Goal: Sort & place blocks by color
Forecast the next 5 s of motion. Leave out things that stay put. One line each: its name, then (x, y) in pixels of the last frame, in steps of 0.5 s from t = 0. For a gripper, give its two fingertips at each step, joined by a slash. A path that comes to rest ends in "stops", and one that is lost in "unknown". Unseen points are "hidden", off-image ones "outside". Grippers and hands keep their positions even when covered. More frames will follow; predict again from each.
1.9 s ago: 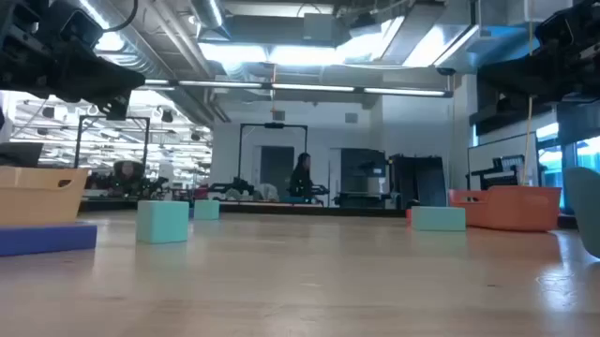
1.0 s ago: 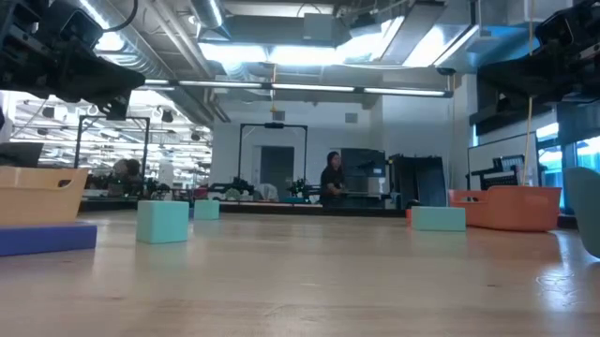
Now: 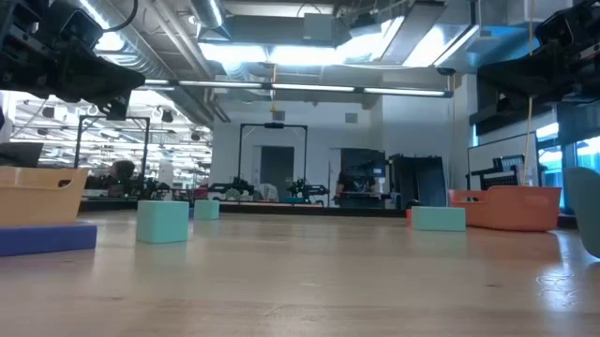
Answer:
robot's right gripper: (476, 74)/(474, 76) (476, 74)/(474, 76) (476, 74)/(474, 76) (476, 74)/(474, 76) (476, 74)/(474, 76) outside outside outside (441, 73)/(428, 96) (451, 181)/(428, 188) (432, 206)/(415, 205)

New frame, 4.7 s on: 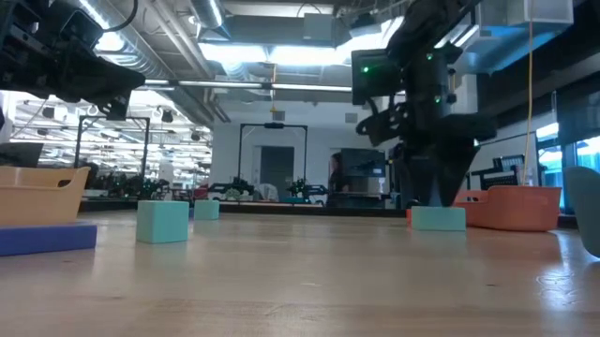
mint green rectangular block: (438, 218) (438, 218) (438, 218) (437, 218) (438, 217) (426, 159) (404, 64) (400, 42) (399, 37) (391, 22) (389, 18)
robot's left gripper: (142, 80)/(142, 80) (142, 80)/(142, 80) (142, 80)/(142, 80) (142, 80)/(142, 80) (142, 80)/(142, 80) (142, 80)/(142, 80) (146, 82)/(146, 82) (144, 45)/(144, 45) outside outside (256, 10)/outside
robot's right gripper: (443, 203)/(422, 203) (426, 206)/(415, 205) (422, 206)/(414, 206) (428, 213)/(414, 213) (430, 229)/(419, 227) (411, 160)/(405, 167) (382, 32)/(378, 53) (382, 25)/(378, 47) (381, 24)/(378, 46) (377, 7)/(371, 29) (376, 0)/(370, 22)

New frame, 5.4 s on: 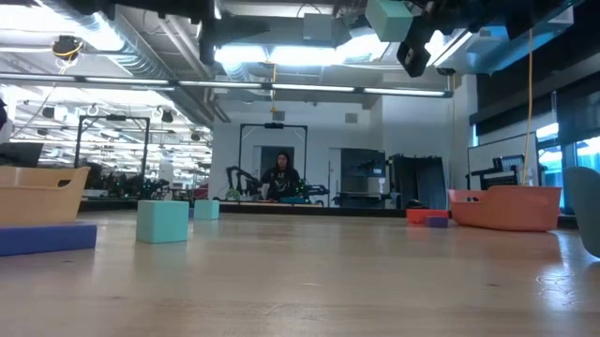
mint green rectangular block: (389, 18) (375, 13) (355, 18) (344, 13) (334, 13) (321, 15) (319, 18) (299, 28) (225, 36) (153, 50) (68, 89)
robot's left gripper: (270, 26)/outside (285, 35)/(291, 4) (337, 30)/outside (345, 23)/outside (344, 24)/outside (343, 31)/outside (343, 25)/(345, 6) (332, 28)/(333, 9) (248, 39)/(248, 22) (176, 77)/(170, 61) (42, 122)/(34, 110)
robot's right gripper: outside/(370, 22) outside/(360, 12) outside/(341, 17) outside/(334, 7) outside/(331, 6) outside/(314, 1) outside/(313, 5) outside/(340, 22) (376, 6)/(377, 44) (376, 4)/(377, 42) (390, 20)/(390, 56)

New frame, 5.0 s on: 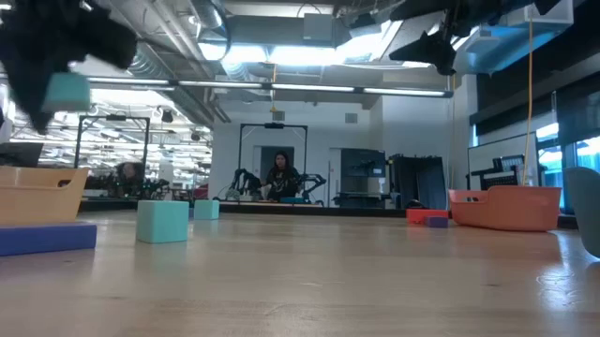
mint green rectangular block: (62, 92) (46, 142) hidden hidden hidden hidden hidden hidden hidden hidden hidden
robot's left gripper: (33, 126)/(26, 115) (11, 188)/(19, 188) (19, 203)/(30, 207) (19, 189)/(27, 191) (159, 59)/(164, 36) (243, 15)/outside (240, 44)/(242, 24) (239, 48)/(243, 30) (239, 49)/(243, 30) (239, 72)/(249, 59) (228, 149)/(250, 144)
robot's right gripper: (391, 21)/(390, 57) (394, 30)/(393, 63) (393, 32)/(393, 64) (390, 33)/(393, 64) (386, 18)/(387, 52) outside/(379, 22) outside/(379, 22) outside/(379, 23) outside/(379, 23) outside/(379, 24) outside/(380, 27)

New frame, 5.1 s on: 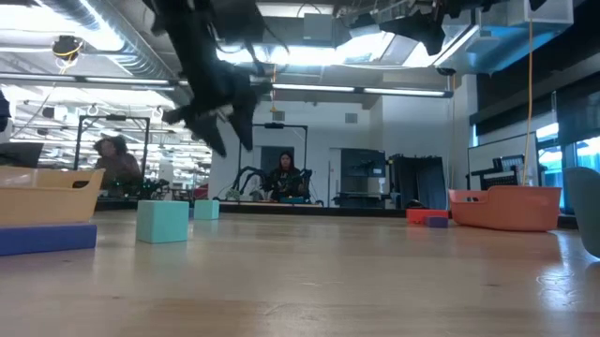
mint green cube: (206, 210) (206, 210) (206, 210) (206, 210) (204, 209) (223, 123) (244, 36) hidden hidden (247, 3) (245, 14)
robot's left gripper: (225, 156)/(249, 152) (208, 190)/(236, 189) (190, 201)/(219, 201) (193, 210)/(222, 209) (196, 215)/(214, 216) (223, 158)/(234, 155) (265, 5)/outside outside outside (262, 3)/outside (262, 3)/outside
robot's right gripper: outside/(380, 28) outside/(380, 28) outside/(380, 28) outside/(380, 28) outside/(380, 30) outside/(380, 30) outside/(378, 20) outside/(376, 9) outside/(377, 9) outside/(380, 23) (392, 19)/(392, 20)

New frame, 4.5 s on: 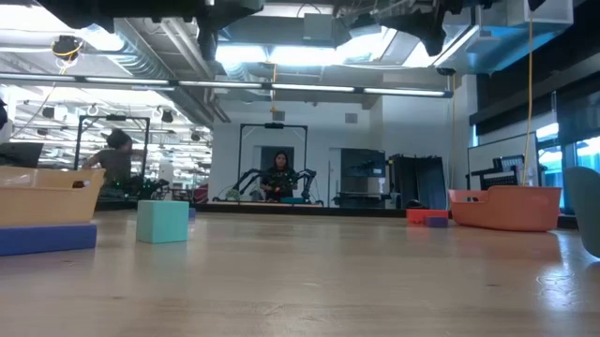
mint green cube: (247, 3) (245, 14) (242, 25) (97, 64) hidden hidden hidden hidden hidden hidden hidden
robot's left gripper: (262, 3)/outside (262, 3)/outside (262, 27)/(263, 9) (96, 83)/(94, 65) outside outside outside (115, 68)/(119, 32) (252, 11)/outside (261, 11)/outside (261, 13)/outside
robot's right gripper: outside/(380, 23) (392, 19)/(392, 20) (413, 5)/(413, 5) (411, 29)/(411, 29) (411, 35)/(411, 35) (411, 35)/(411, 35) (411, 35)/(411, 35) (409, 25)/(409, 25) (406, 7)/(405, 9) (405, 1)/(405, 3) (405, 1)/(404, 3)

